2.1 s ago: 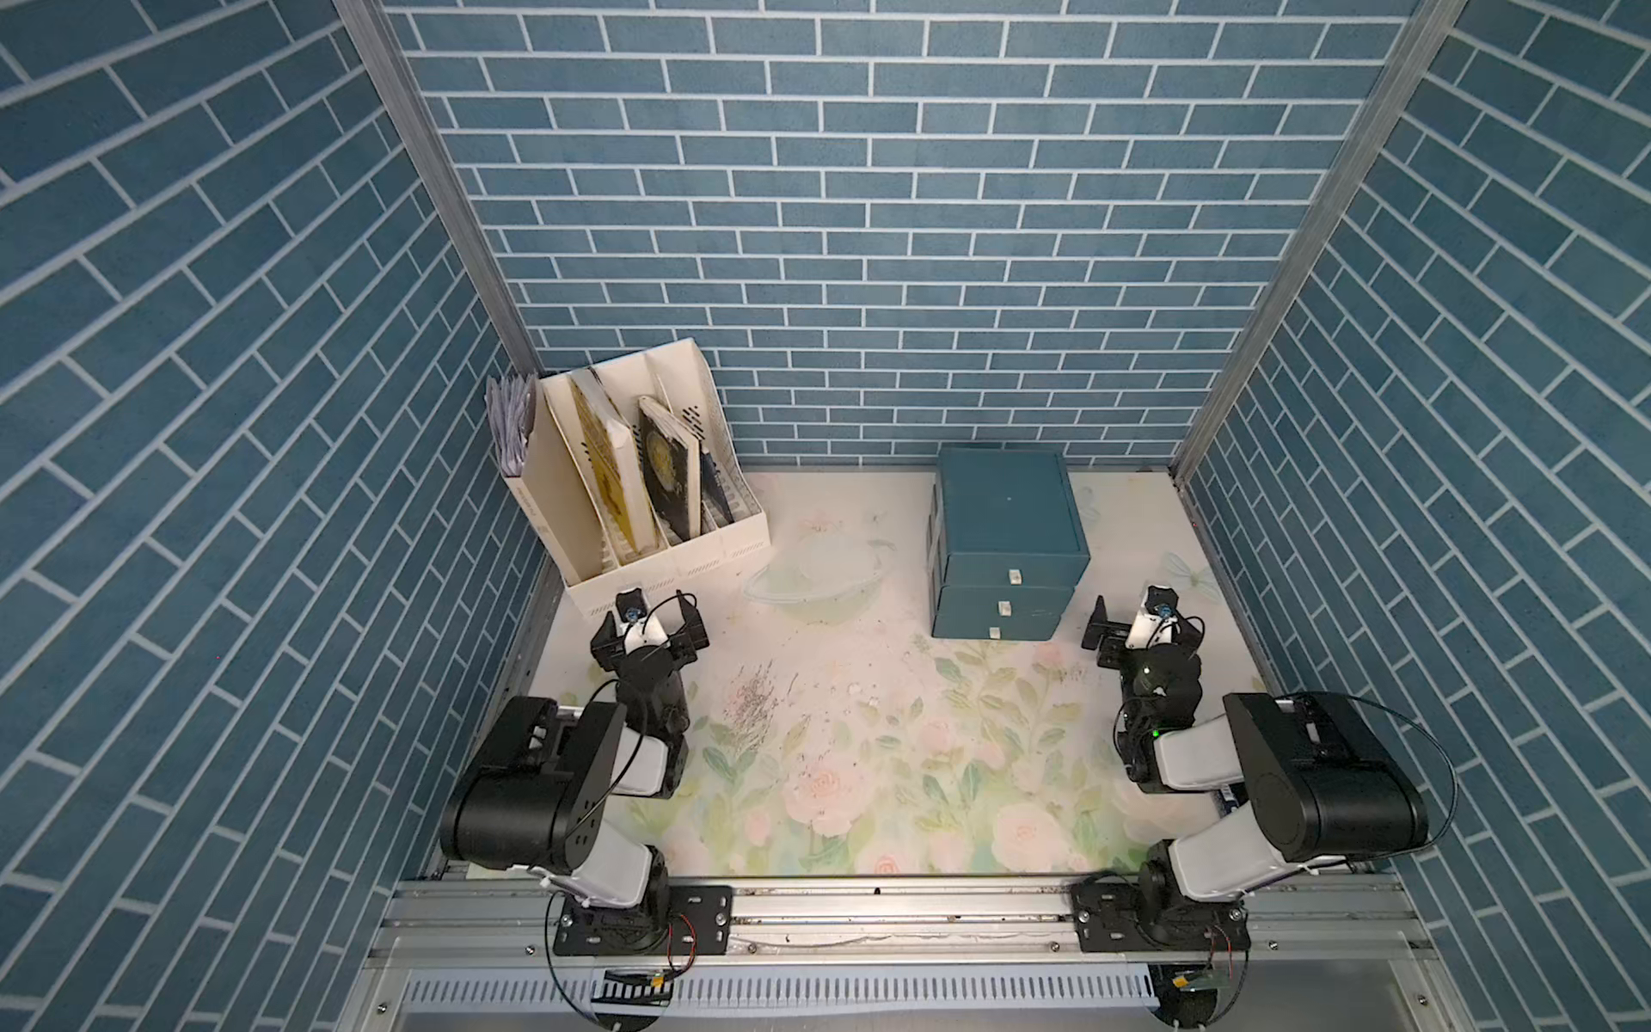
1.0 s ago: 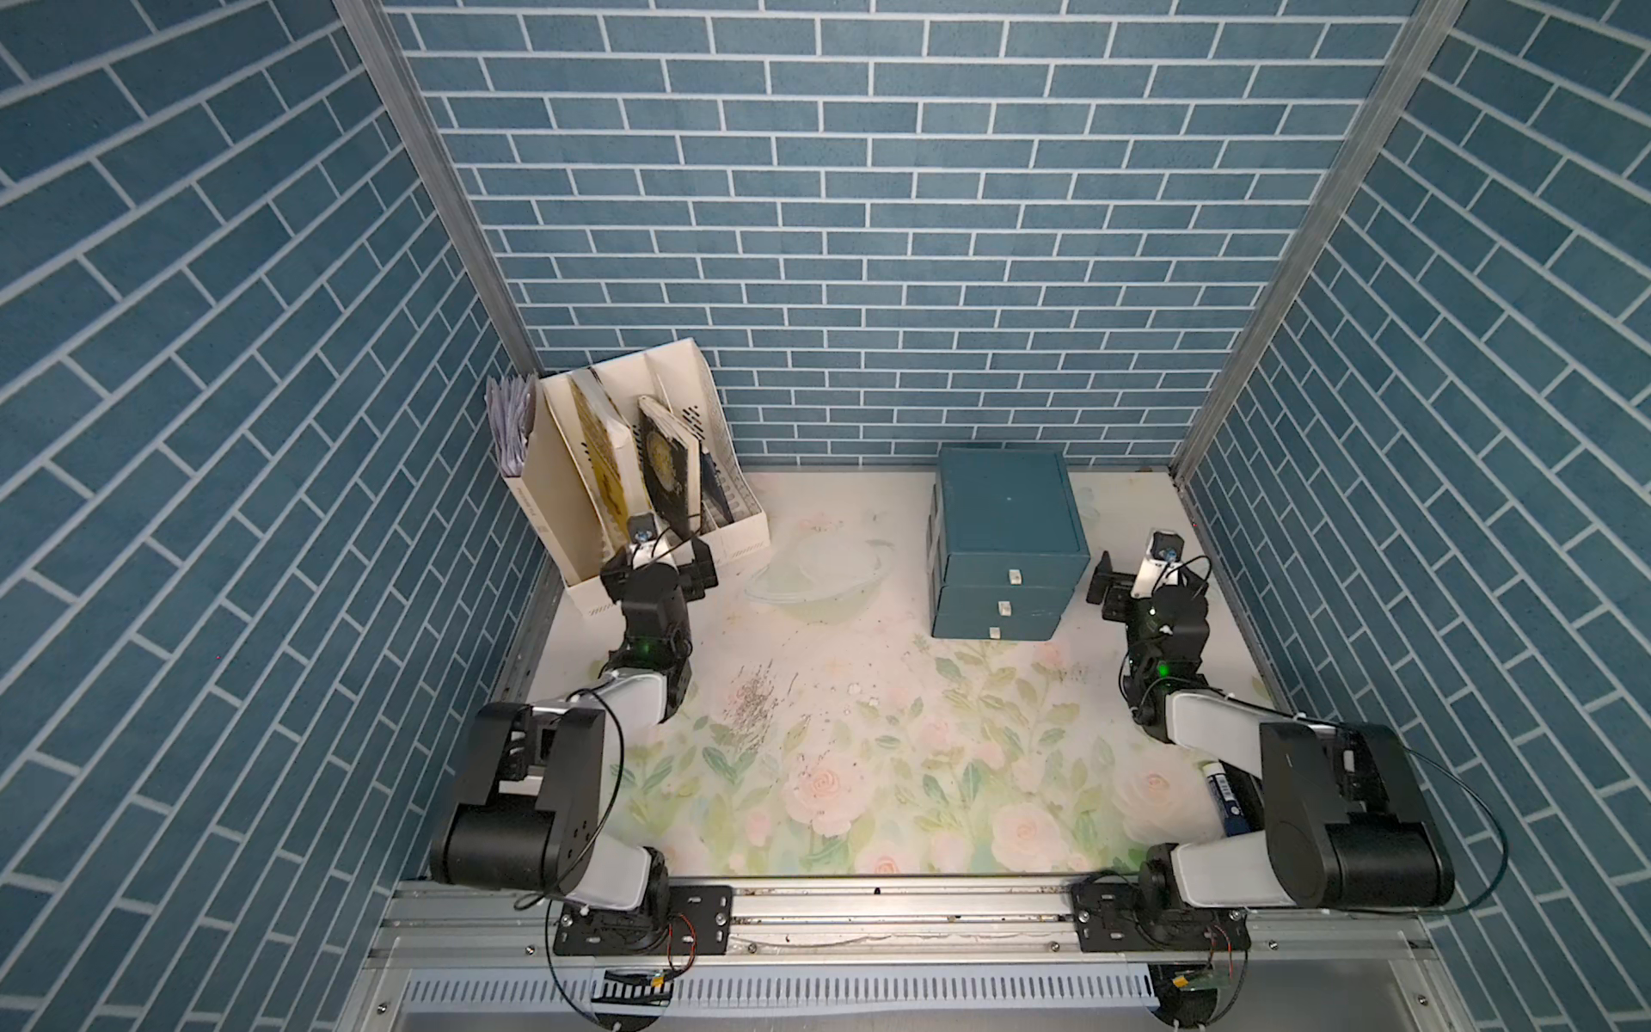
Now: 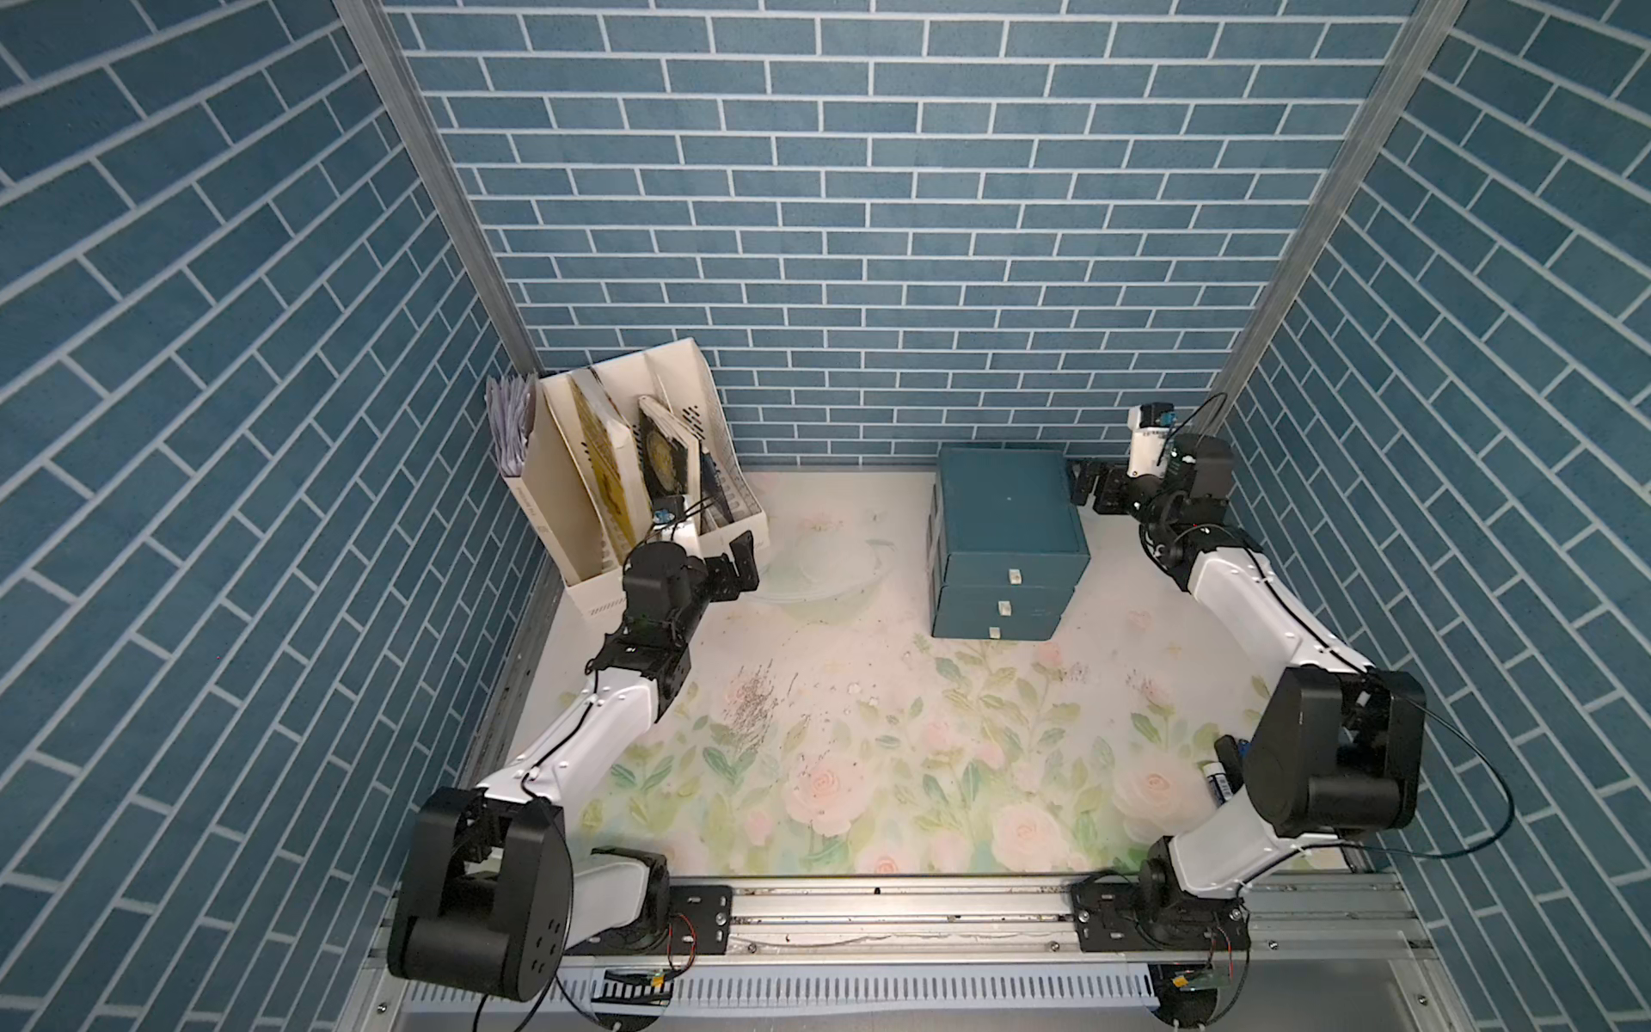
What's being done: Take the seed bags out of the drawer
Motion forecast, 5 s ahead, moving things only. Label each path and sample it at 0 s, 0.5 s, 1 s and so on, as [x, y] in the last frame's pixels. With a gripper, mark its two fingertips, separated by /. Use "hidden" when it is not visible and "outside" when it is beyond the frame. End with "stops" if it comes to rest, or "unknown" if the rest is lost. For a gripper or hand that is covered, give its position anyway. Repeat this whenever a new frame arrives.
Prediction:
teal drawer cabinet: [1006, 539] [1006, 539] [974, 548] [917, 555] [883, 554] stops
teal top drawer: [1009, 529] [1009, 529] [976, 537] [920, 543] [887, 541] stops
teal middle drawer: [1001, 560] [1001, 560] [971, 568] [917, 574] [886, 572] stops
left gripper: [717, 542]/[748, 534] [751, 552]/[769, 542] [753, 554]/[769, 544] [773, 559]/[788, 549] [806, 556]/[820, 545] [829, 542]/[842, 533] stops
right gripper: [1071, 472]/[1091, 462] [1037, 488]/[1053, 475] [990, 501]/[1005, 488] [927, 504]/[942, 491] [899, 499]/[915, 486] [918, 504]/[934, 491] [924, 554]/[938, 540] [904, 596]/[915, 580] [900, 588]/[910, 573] [899, 595]/[907, 586] [897, 590]/[903, 585]

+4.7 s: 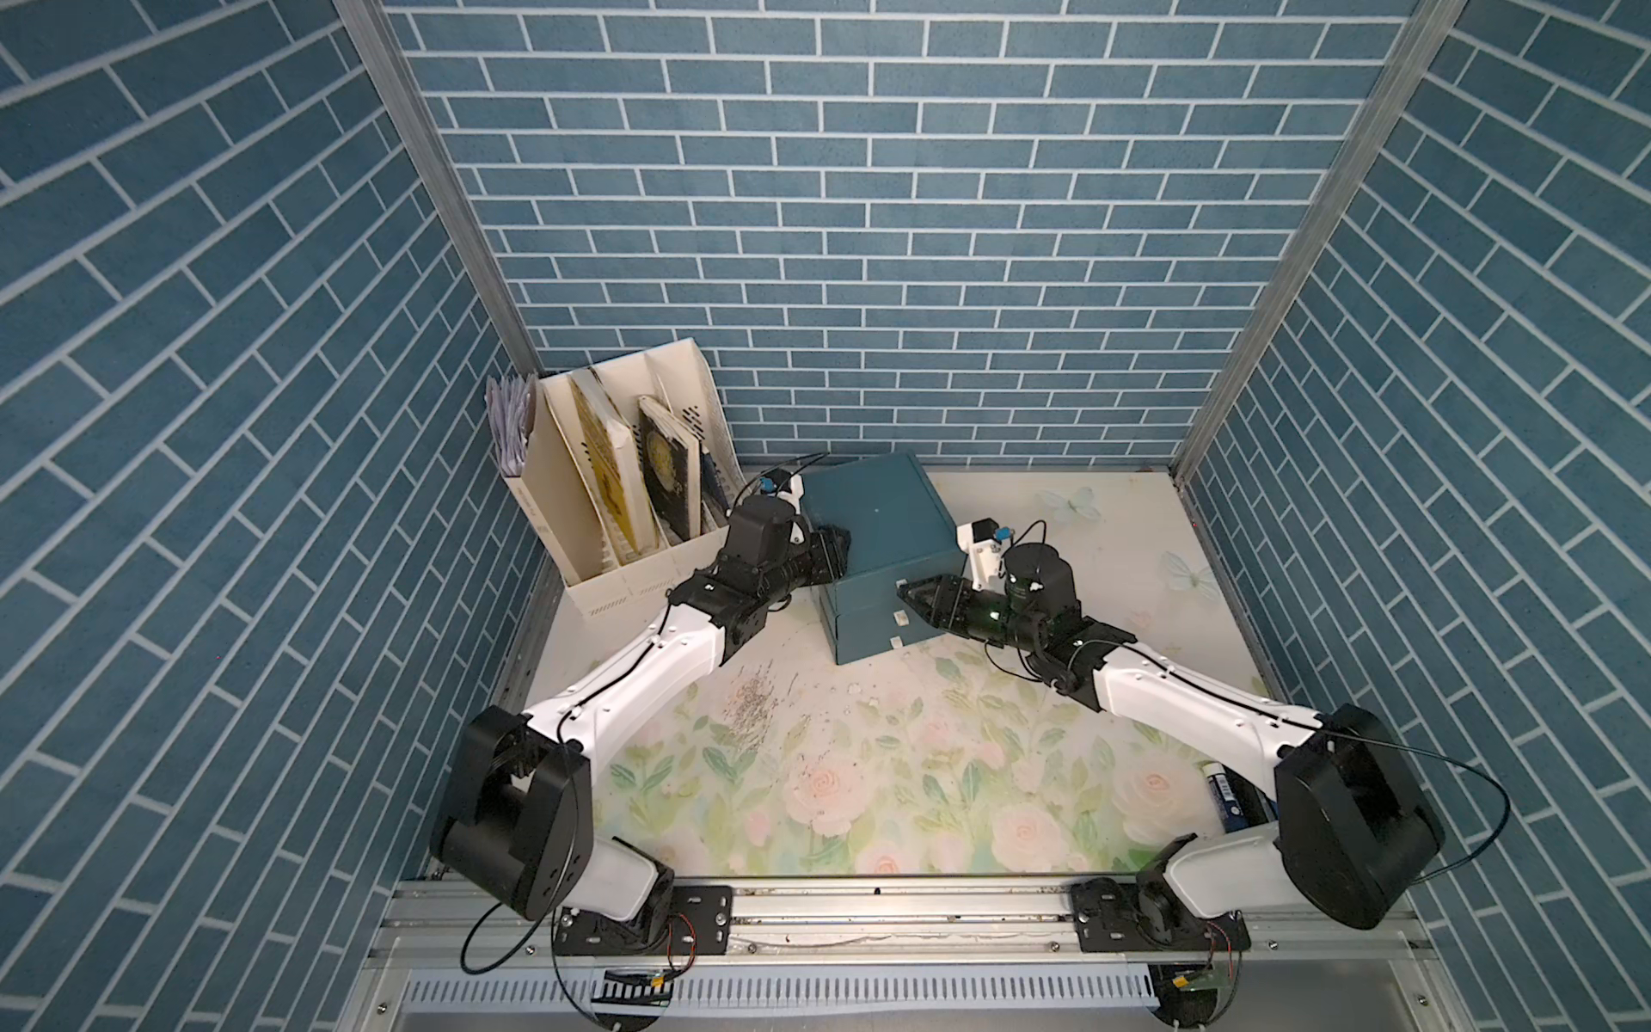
teal top drawer: [887, 539] [887, 539] [887, 539] [894, 556] [903, 582] [912, 605] [916, 618] stops
orange flower seed bag: hidden hidden hidden [882, 570] [887, 583] [894, 605] [899, 616] stops
right gripper: [898, 593]/[905, 586] [896, 588]/[902, 584] [897, 587]/[902, 585] [905, 607]/[909, 604] [916, 637]/[919, 634] [925, 665]/[928, 662] [933, 681]/[936, 679] [933, 688]/[939, 681] [919, 642]/[930, 626] [906, 601]/[919, 580] [901, 603]/[912, 580]

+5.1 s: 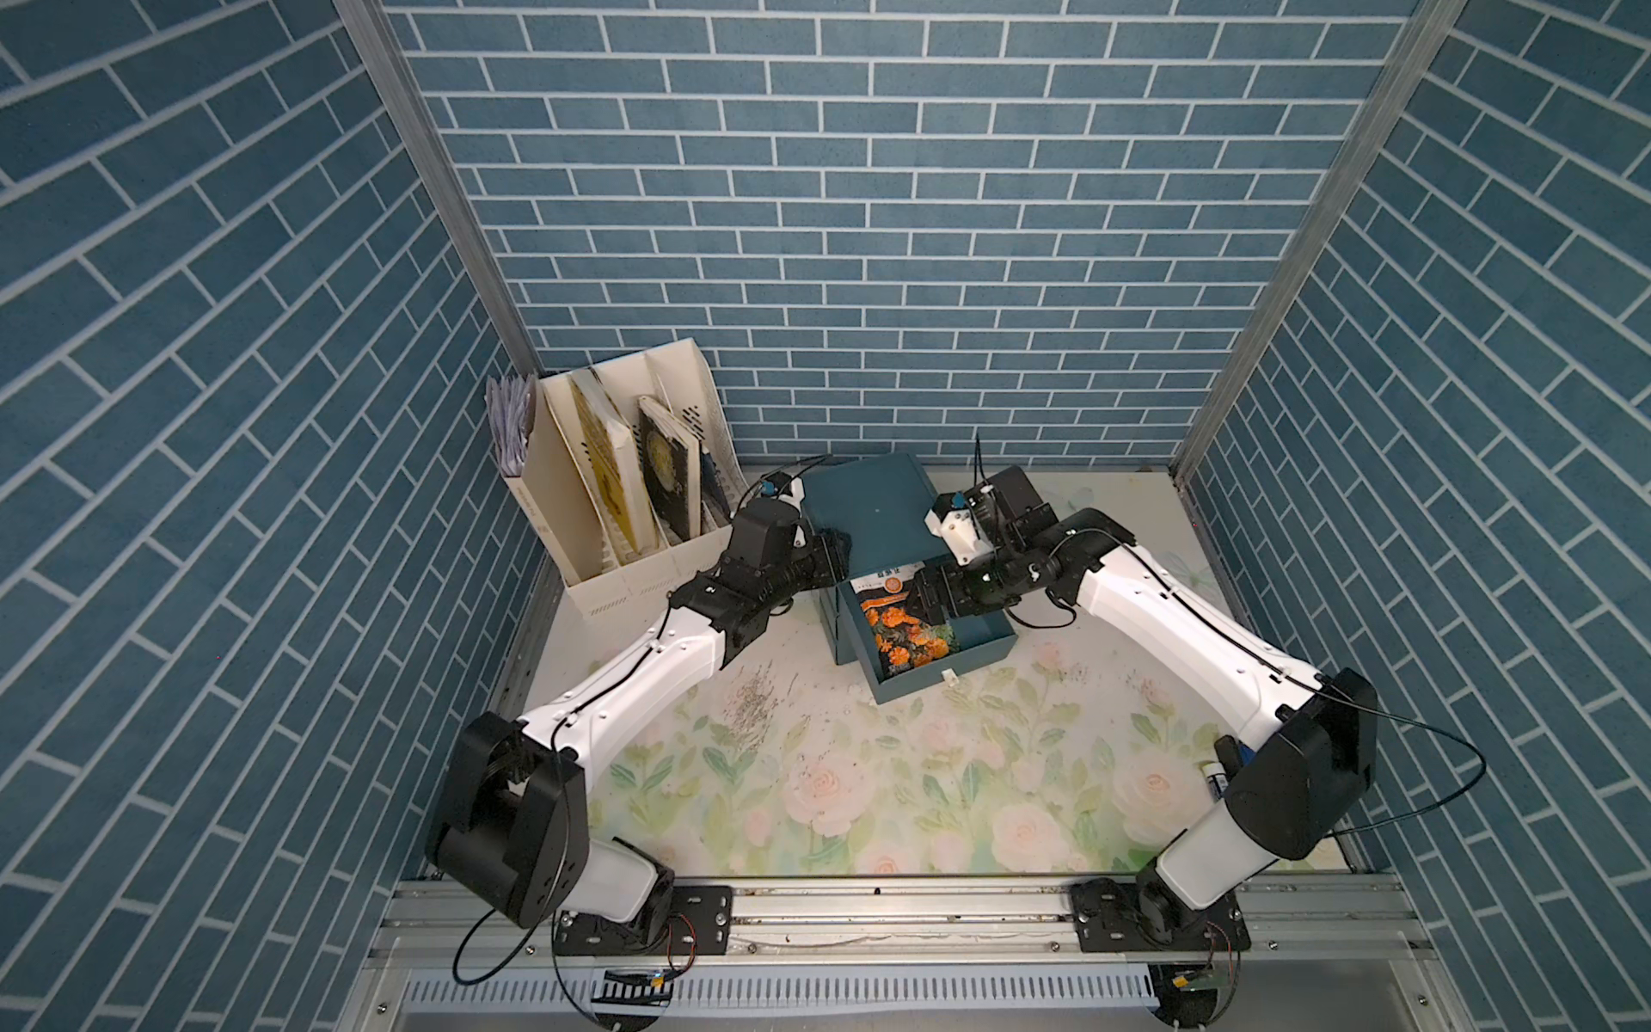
orange flower seed bag: [903, 619] [905, 622] [900, 624] [892, 626] [888, 624] [889, 624] [901, 621] [925, 614] [968, 580] [1036, 534] [1061, 535]
right gripper: [900, 606]/[911, 583] [890, 611]/[900, 588] [890, 614]/[898, 591] [890, 608]/[897, 594] [900, 606]/[903, 598] [900, 602]/[903, 595] [911, 594]/[914, 586] [943, 586]/[945, 578] [988, 556]/[990, 548] [1054, 517]/[1057, 511] [1075, 519]/[1077, 514]

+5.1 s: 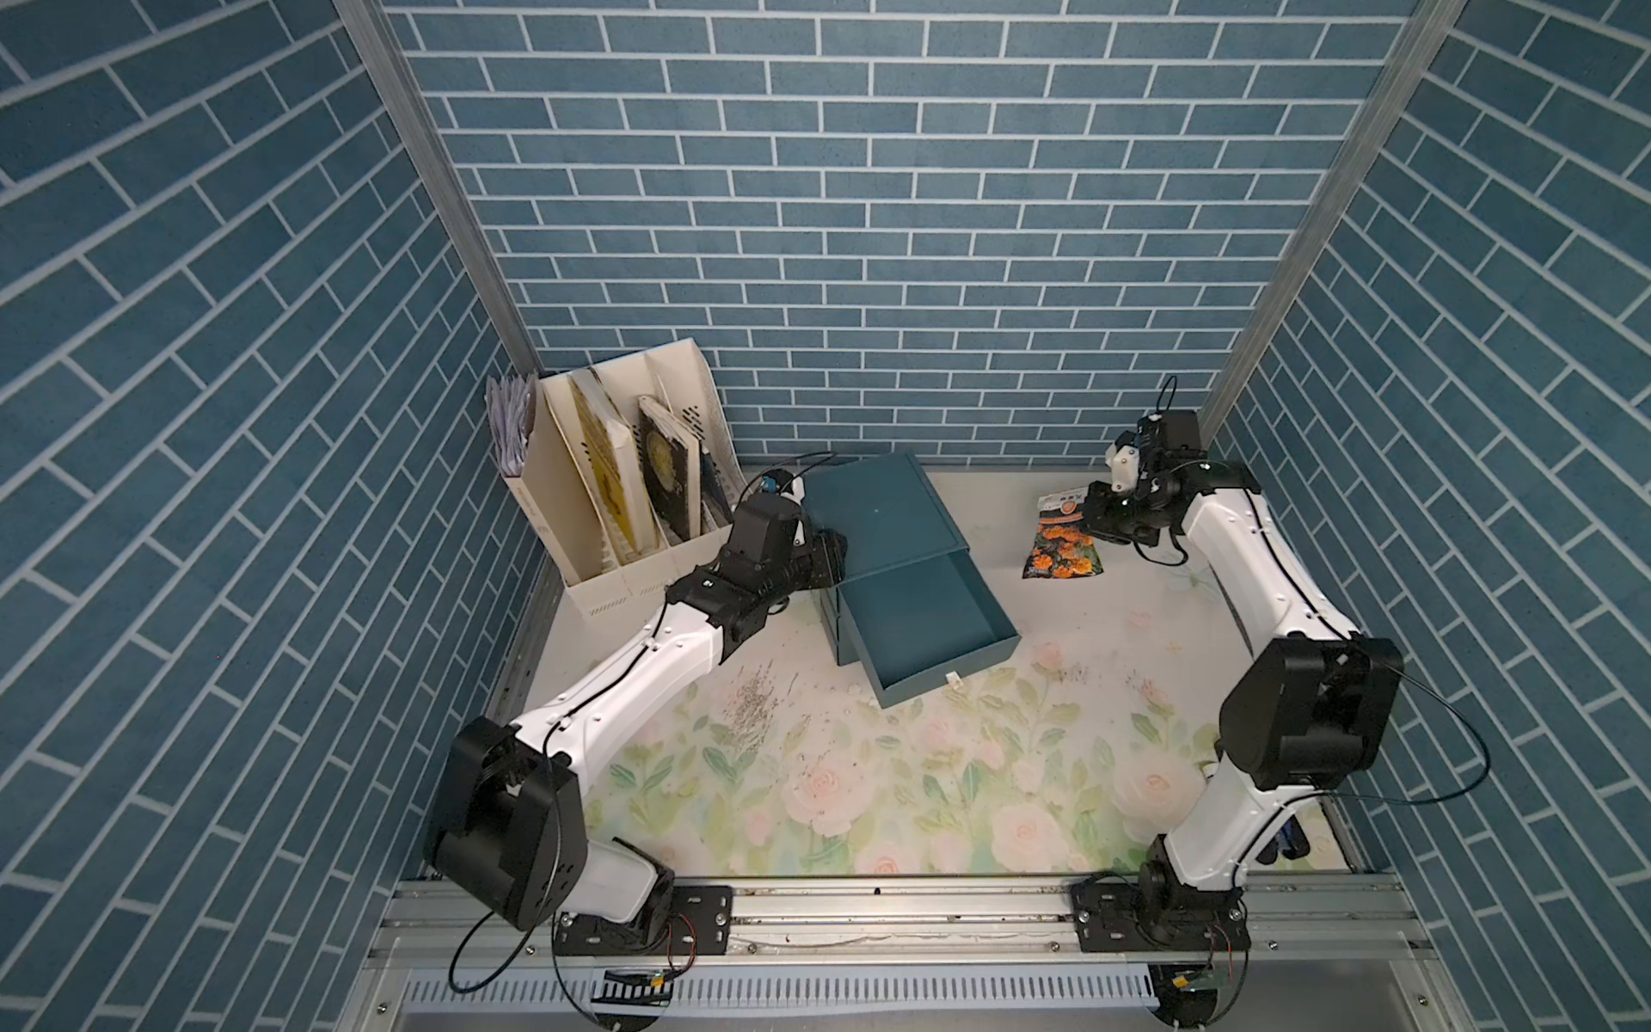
teal top drawer: [926, 624] [926, 624] [926, 624] [926, 624] [926, 624] [926, 624] [926, 624] [926, 624] [925, 622] [920, 613] [911, 593]
right gripper: [1076, 521]/[1078, 516] [1054, 523]/[1056, 518] [1050, 529]/[1057, 517] [1052, 531]/[1065, 511] [1035, 530]/[1053, 507] [997, 586]/[1014, 566] [961, 646]/[977, 628] [945, 686]/[963, 670] [936, 689]/[954, 677] [922, 672]/[941, 659] [906, 653]/[926, 642]

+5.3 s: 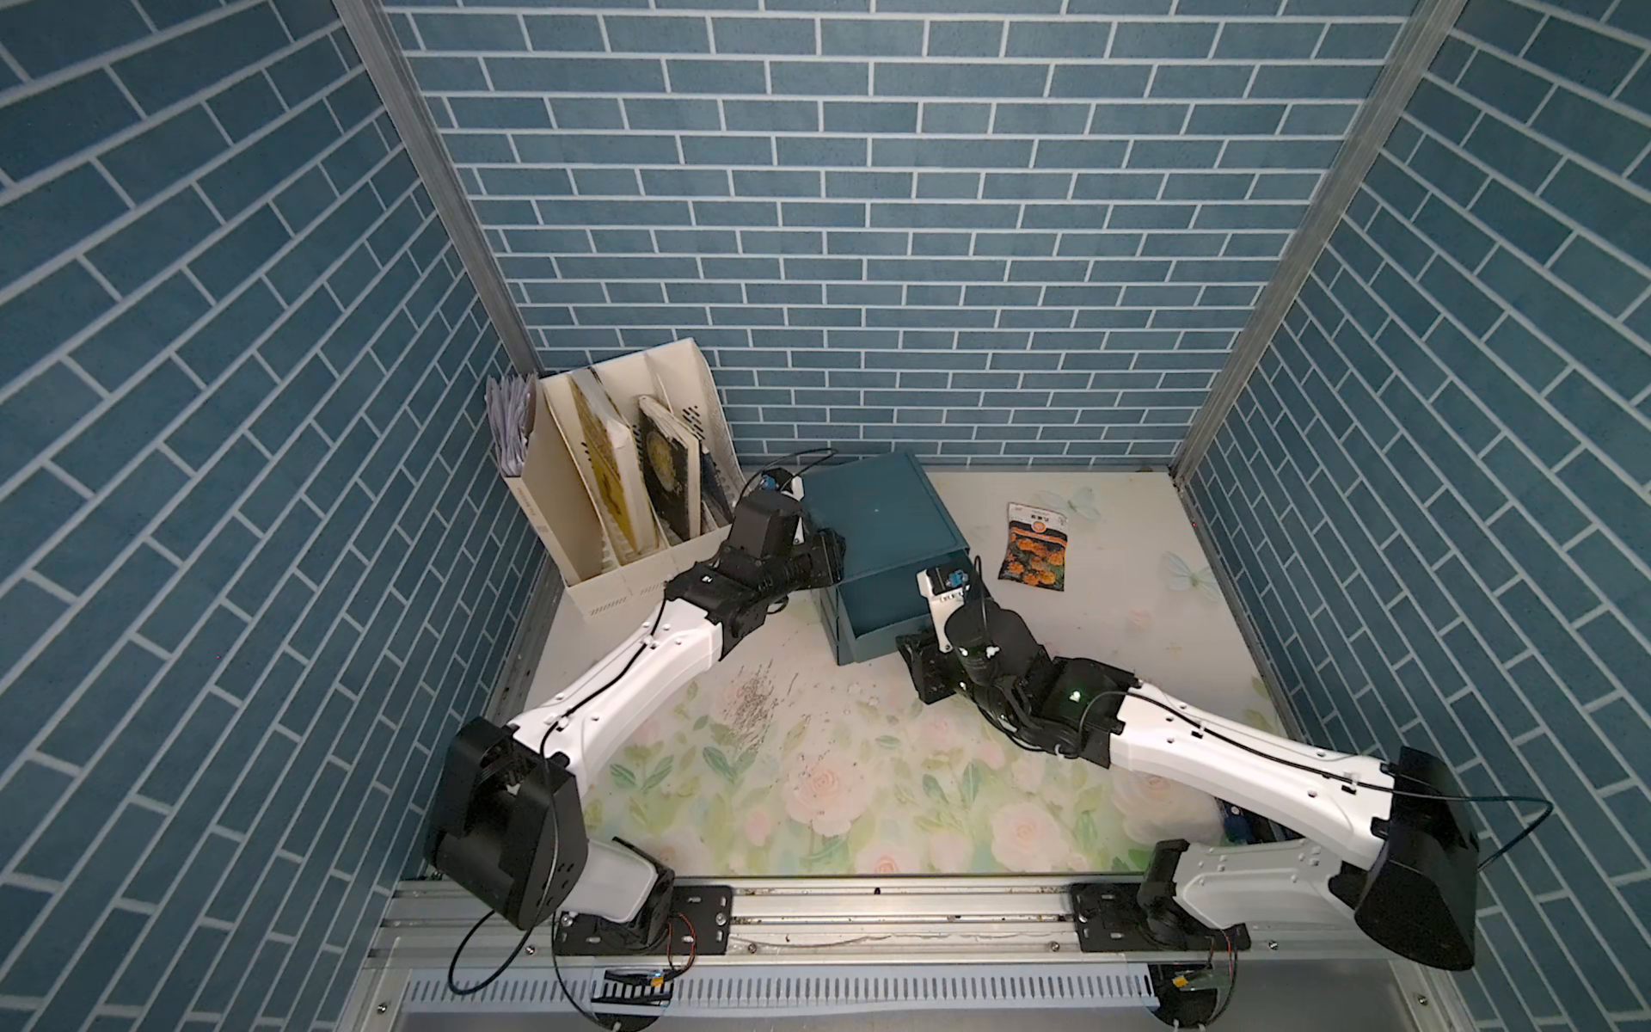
teal top drawer: [905, 583] [894, 557] [887, 543] stops
right gripper: [898, 642]/[918, 632] [888, 610]/[909, 600] [879, 594]/[899, 585] [875, 588]/[895, 580] [884, 634]/[902, 624] [890, 628]/[904, 617] [895, 619]/[905, 609] [895, 616]/[903, 610] [895, 614]/[900, 611] [902, 621]/[906, 618] [910, 630]/[913, 627]

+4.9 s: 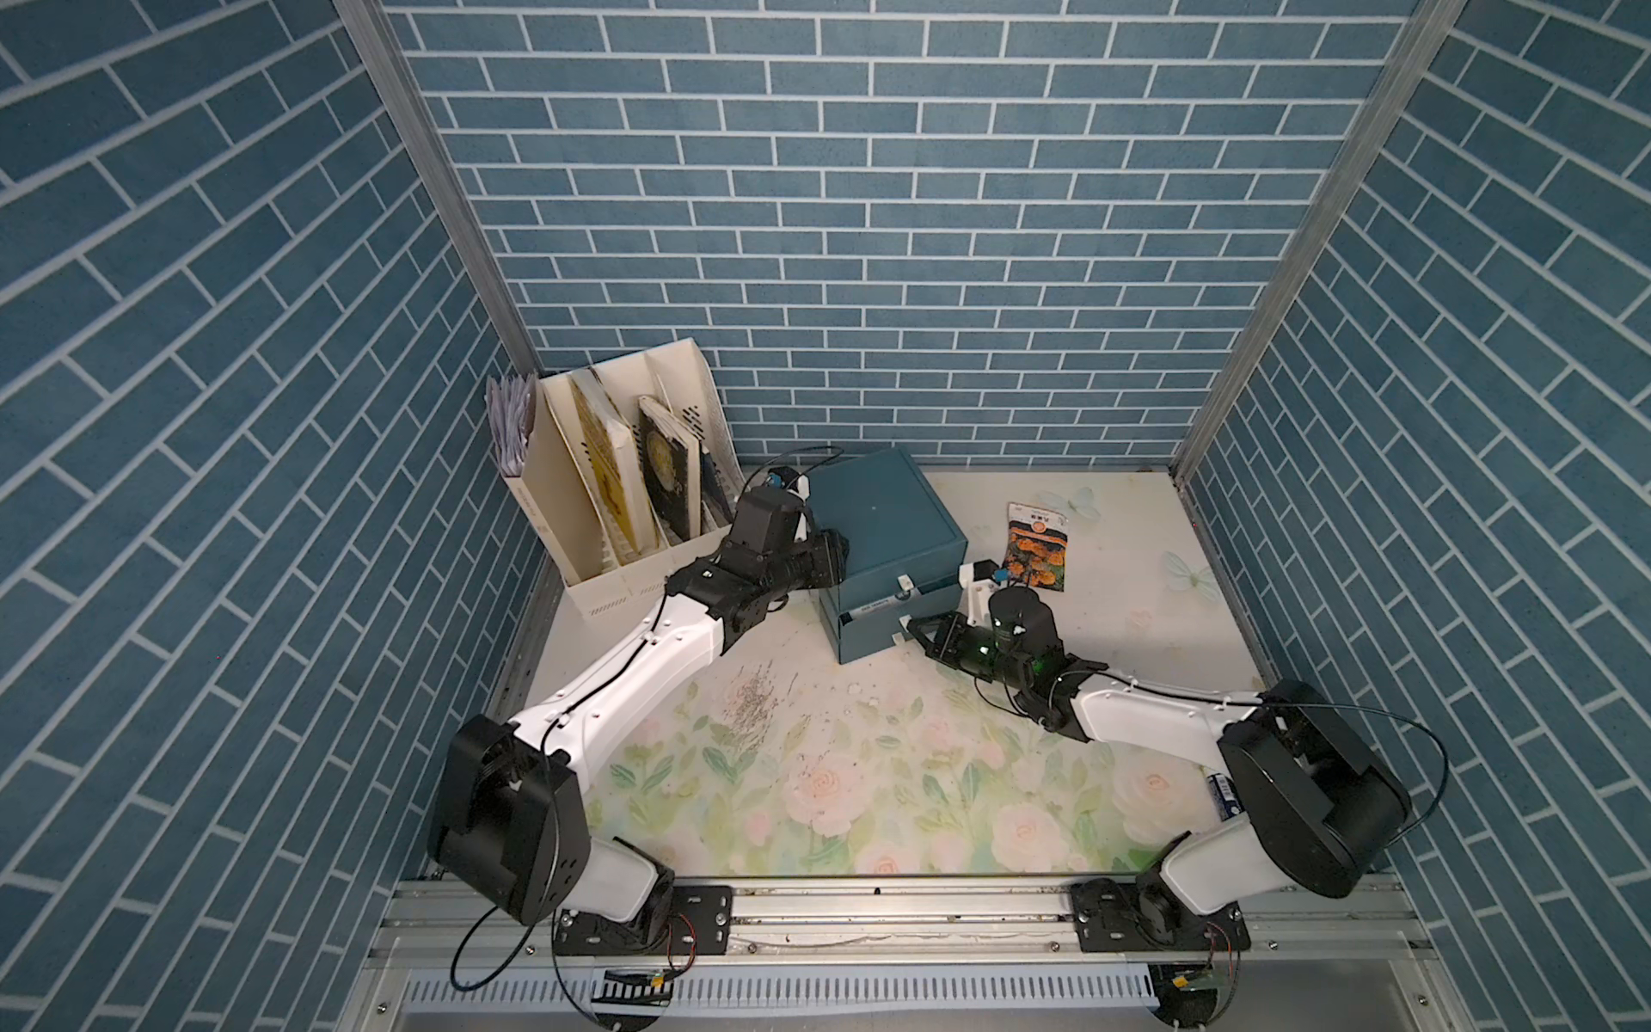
teal middle drawer: [890, 580] [899, 605] [910, 630] [917, 645] stops
purple flower seed bag: [875, 583] [887, 608] [897, 633] [901, 645] stops
right gripper: [908, 627]/[911, 624] [922, 657]/[925, 655] [936, 692]/[938, 689] [942, 710]/[945, 708] [943, 716]/[947, 711] [932, 698]/[943, 684] [913, 656]/[926, 638] [904, 646]/[917, 625] [903, 650]/[915, 630] stops

